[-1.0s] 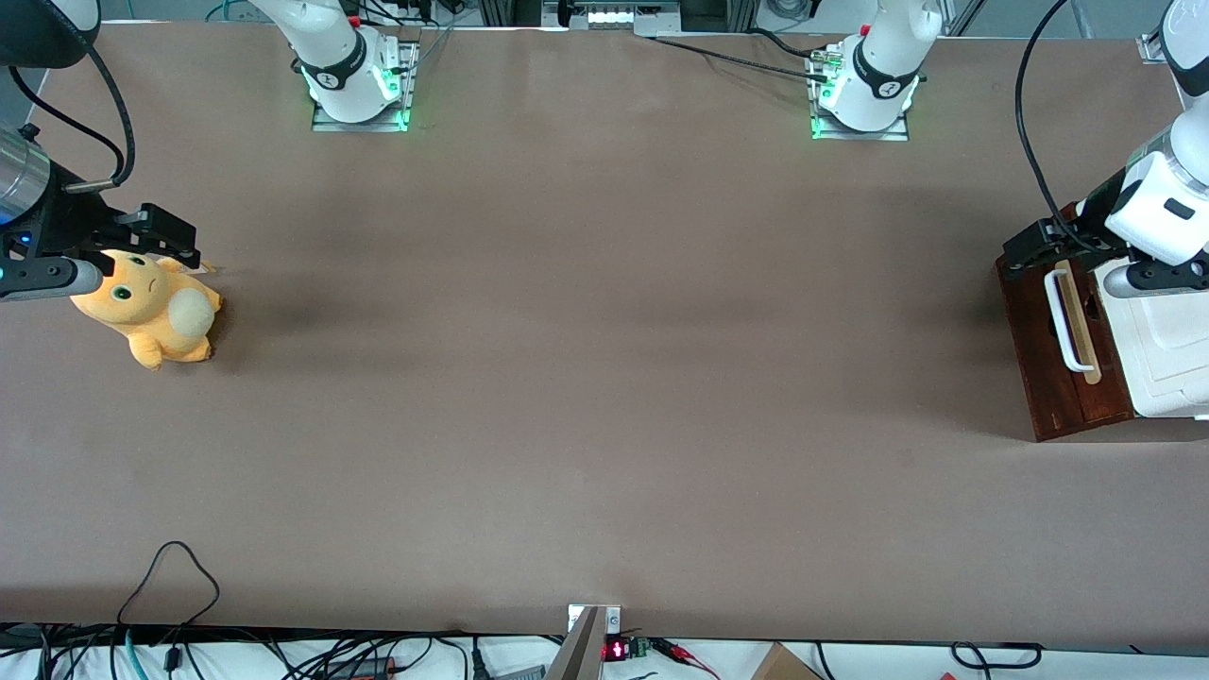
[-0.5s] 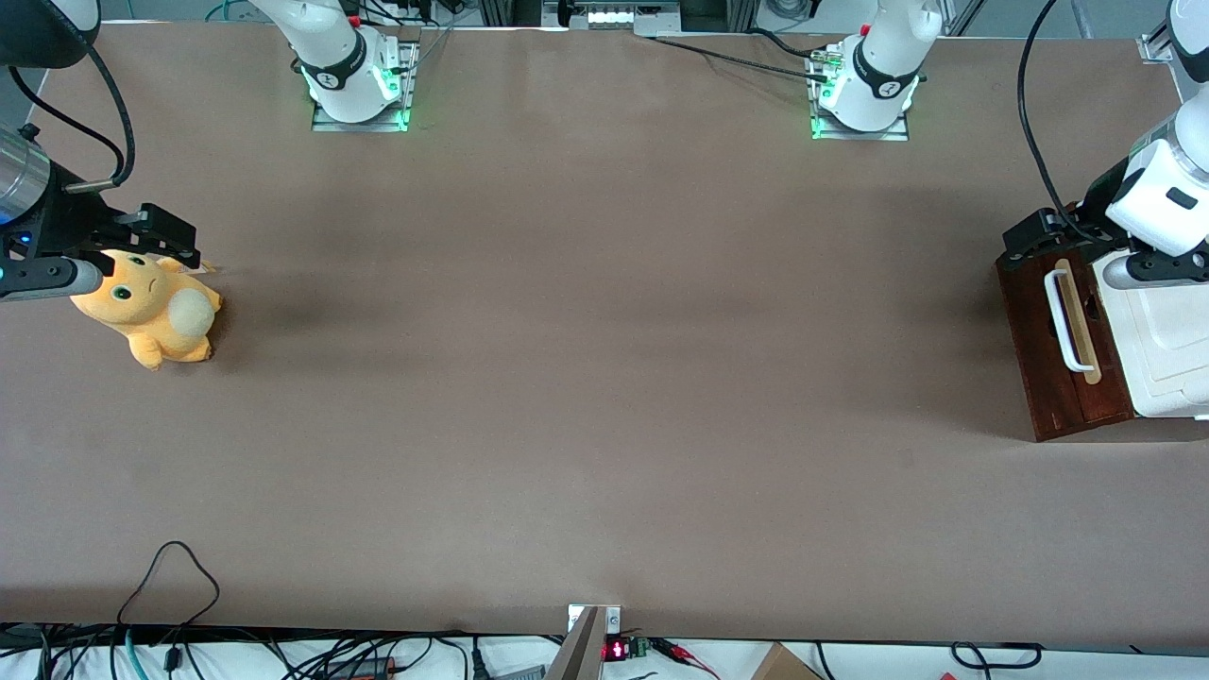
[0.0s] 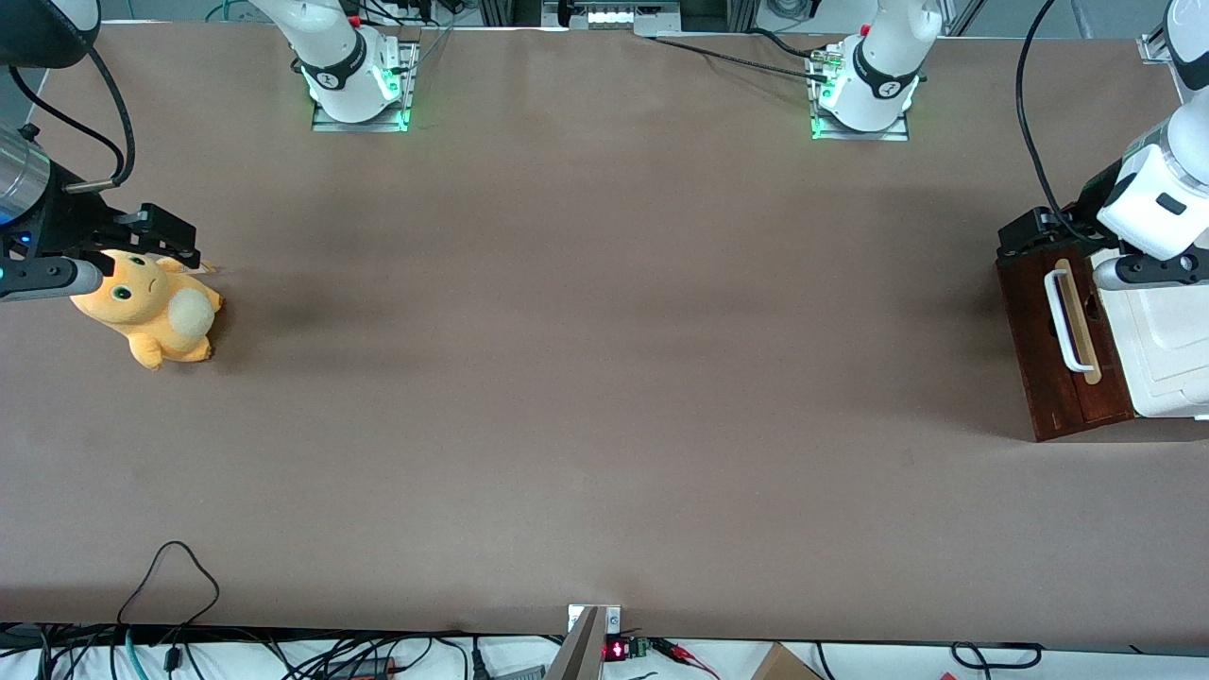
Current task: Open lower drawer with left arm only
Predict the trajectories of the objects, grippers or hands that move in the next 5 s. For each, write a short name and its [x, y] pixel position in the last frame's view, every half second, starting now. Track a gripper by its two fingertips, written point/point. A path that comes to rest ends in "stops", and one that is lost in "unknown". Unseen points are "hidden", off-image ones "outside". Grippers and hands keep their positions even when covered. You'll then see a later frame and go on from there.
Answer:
gripper: [1002, 258]/[1076, 253] [1023, 272]/[1103, 265] [1022, 291]/[1096, 272] [1022, 303]/[1080, 278] [1030, 315]/[1076, 294] [1029, 325]/[1067, 306] [1045, 320]/[1072, 306] [1064, 318]/[1086, 307] stops

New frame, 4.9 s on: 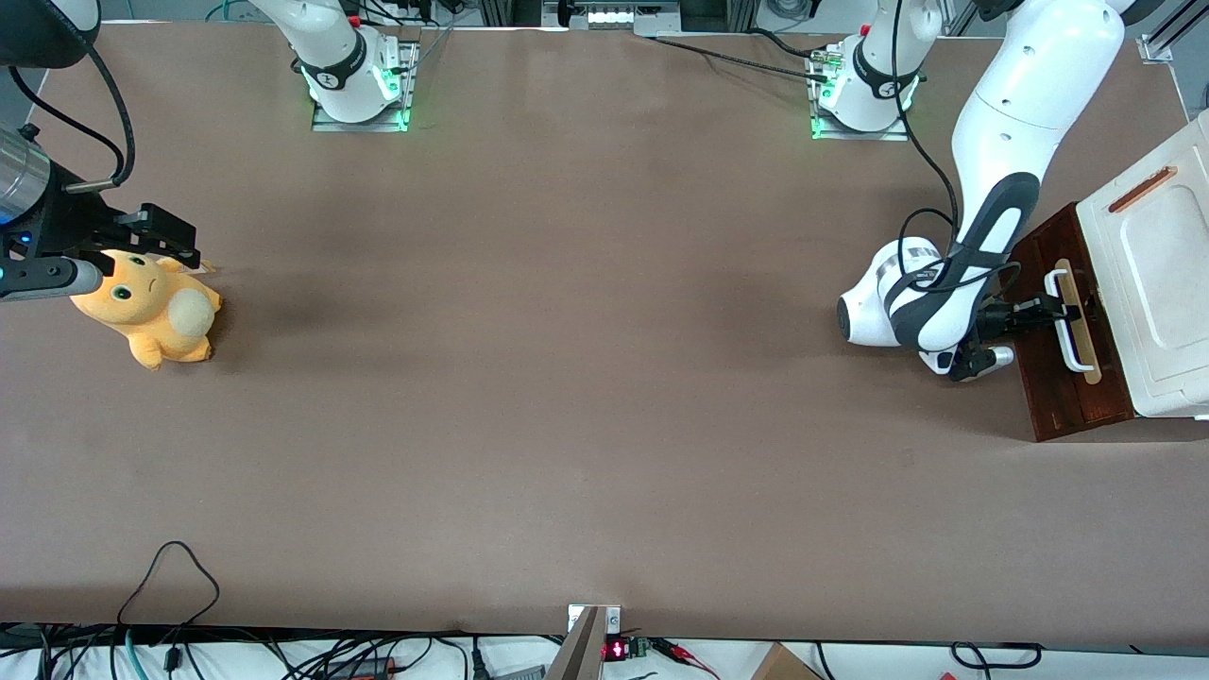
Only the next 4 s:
dark wooden drawer with white handle: [1133, 319] [1133, 319] [1120, 319] [1085, 323] [1054, 325] stops
gripper: [1070, 319]/[1082, 313] [1074, 317]/[1082, 313] [1060, 320]/[1067, 316] [1012, 325]/[1019, 322] [992, 328]/[999, 324] [976, 335]/[992, 326] [956, 337]/[1009, 317] [954, 296]/[1030, 275] [996, 266]/[1072, 263]

